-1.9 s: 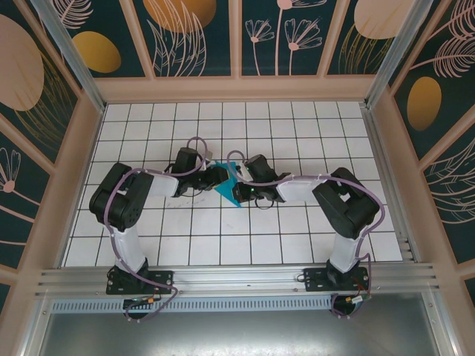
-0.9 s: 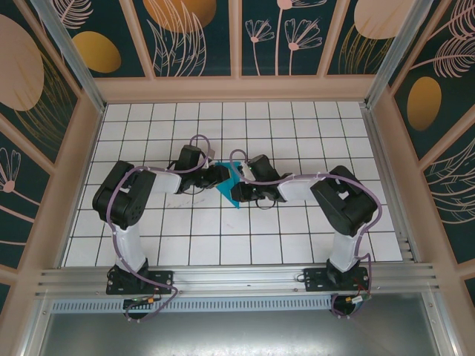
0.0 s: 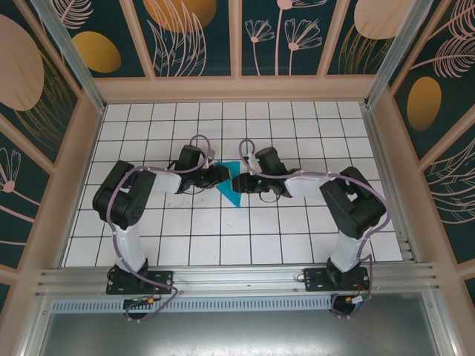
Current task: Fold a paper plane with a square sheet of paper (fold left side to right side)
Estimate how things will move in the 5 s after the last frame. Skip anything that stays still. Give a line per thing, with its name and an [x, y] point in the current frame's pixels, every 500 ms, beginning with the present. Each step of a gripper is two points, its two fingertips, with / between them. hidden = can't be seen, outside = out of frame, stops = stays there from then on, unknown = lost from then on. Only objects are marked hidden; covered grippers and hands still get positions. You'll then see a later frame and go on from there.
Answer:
robot's right gripper: [232, 186]/[240, 186] [230, 190]/[235, 189] [233, 189]/[233, 189] [232, 189]/[234, 189] [231, 186]/[237, 186] [230, 187]/[234, 187] [231, 187]/[232, 186] [230, 186]/[235, 185] [233, 175]/[238, 176] [233, 178]/[236, 178] [236, 179]/[236, 179]

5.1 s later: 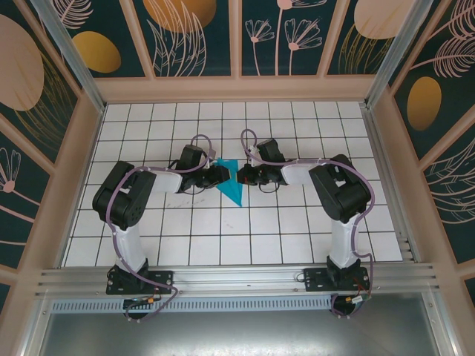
robot's left gripper: [224, 179]/[229, 177] [224, 179]/[229, 177] [218, 176]/[225, 173] [228, 167]/[231, 166] [227, 172]/[231, 170] stops
robot's right gripper: [237, 179]/[237, 179] [238, 180]/[239, 180] [238, 180]/[239, 180] [238, 180]/[238, 180] [238, 180]/[238, 180] [237, 178]/[241, 179] [235, 184]/[238, 184] [231, 194]/[234, 195] [233, 197]/[236, 197] [235, 198]/[238, 198] [237, 200]/[240, 200]

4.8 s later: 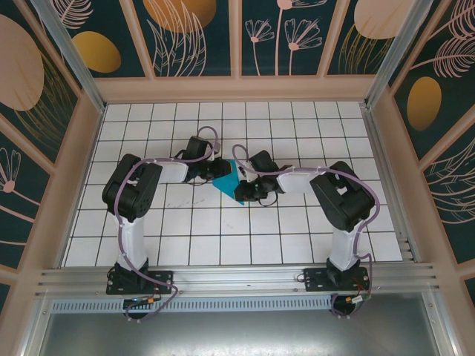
folded blue paper: [227, 178] [227, 178] [227, 178] [227, 178] [227, 178] [226, 178] [228, 179] [230, 179] [233, 178] [235, 177] [237, 175]
robot's left gripper: [227, 172]/[230, 171] [227, 172]/[230, 171] [227, 172]/[230, 171] [227, 172]/[230, 171] [227, 172]/[231, 170] [225, 160]/[229, 160] [234, 180]/[236, 179] [234, 184]/[235, 184] [235, 182]/[236, 181] [237, 178]/[238, 178] [237, 168]/[238, 168]
robot's right gripper: [236, 199]/[239, 199] [239, 202]/[242, 202] [245, 206]/[245, 206] [235, 191]/[236, 191] [239, 193]/[239, 193] stops

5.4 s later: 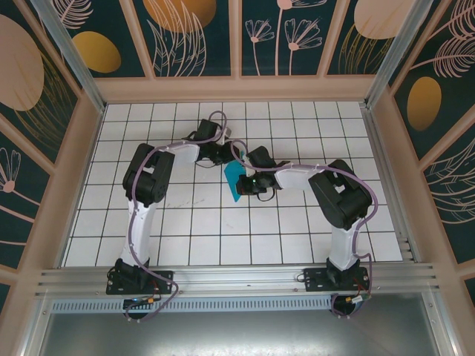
folded blue paper: [238, 174] [241, 177] [245, 178] [247, 179] stops
robot's left gripper: [237, 157]/[239, 156] [234, 148]/[237, 147] [211, 131]/[216, 129] [231, 157]/[235, 156] [235, 160]/[238, 158] [244, 161]/[247, 160] [246, 161]/[249, 160] [245, 159]/[249, 157] [230, 146]/[235, 144] [237, 161]/[244, 159] [244, 164]/[250, 161]
robot's right gripper: [239, 192]/[240, 192] [241, 193]/[241, 193] [253, 195]/[253, 195] [253, 177]/[255, 177] [250, 185]/[251, 185] [251, 186]/[252, 186] [251, 186]/[252, 186] [251, 187]/[251, 187] [249, 180]/[252, 180] [257, 174]/[266, 175] [261, 171]/[271, 173]

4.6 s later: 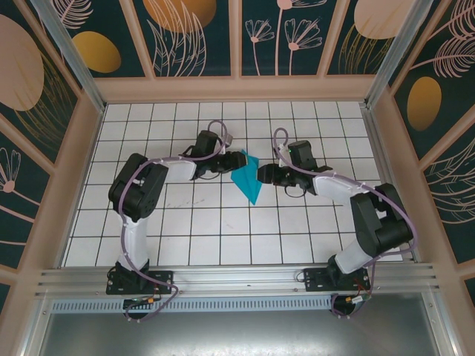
folded blue paper: [247, 176] [248, 175] [247, 166] [243, 134] [246, 132] [248, 134] [248, 137] [255, 141] [265, 156] [263, 178] [263, 178]
robot's left gripper: [239, 164]/[246, 162] [245, 163]/[252, 160] [254, 157]/[254, 157] [238, 108]/[239, 108] [240, 110]/[240, 110] [245, 114]/[245, 114] [245, 120]/[245, 120] [225, 122]/[233, 118] [181, 135]/[196, 131] [178, 139]/[193, 135] [209, 160]/[220, 156]
robot's right gripper: [257, 175]/[266, 176] [262, 171]/[272, 172] [268, 174]/[282, 177] [268, 167]/[277, 170] [253, 157]/[257, 156] [250, 148]/[252, 148] [252, 152]/[253, 152] [258, 148]/[261, 149] [269, 169]/[272, 167] [258, 192]/[265, 186] [250, 180]/[269, 174]

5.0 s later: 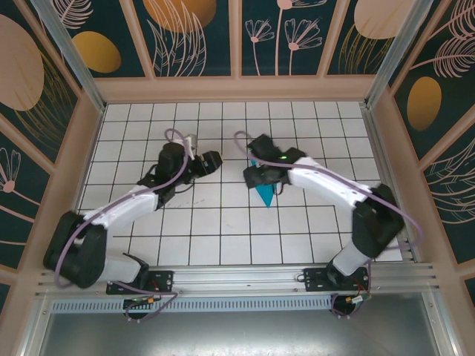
folded blue paper: [263, 178] [263, 177] [264, 177] [266, 178] [255, 182] [248, 188] [245, 191] [247, 193] [245, 192] [241, 191] [237, 191]
robot's left gripper: [210, 161]/[221, 157] [246, 180]/[255, 175] [256, 180]/[264, 174] [261, 178]/[263, 177] [245, 183]/[245, 182] [238, 190]/[239, 190] [239, 190]/[239, 190] [239, 193]/[239, 193] [226, 174]/[236, 175] [234, 189]/[245, 195] [237, 199]/[251, 206]
robot's right gripper: [251, 179]/[270, 173] [279, 171]/[298, 174] [282, 170]/[301, 174] [283, 171]/[301, 176] [274, 170]/[289, 174] [260, 174]/[269, 177] [253, 179]/[258, 180] [257, 180]/[258, 180] [261, 181]/[261, 181] [251, 176]/[251, 176] [248, 177]/[249, 177]

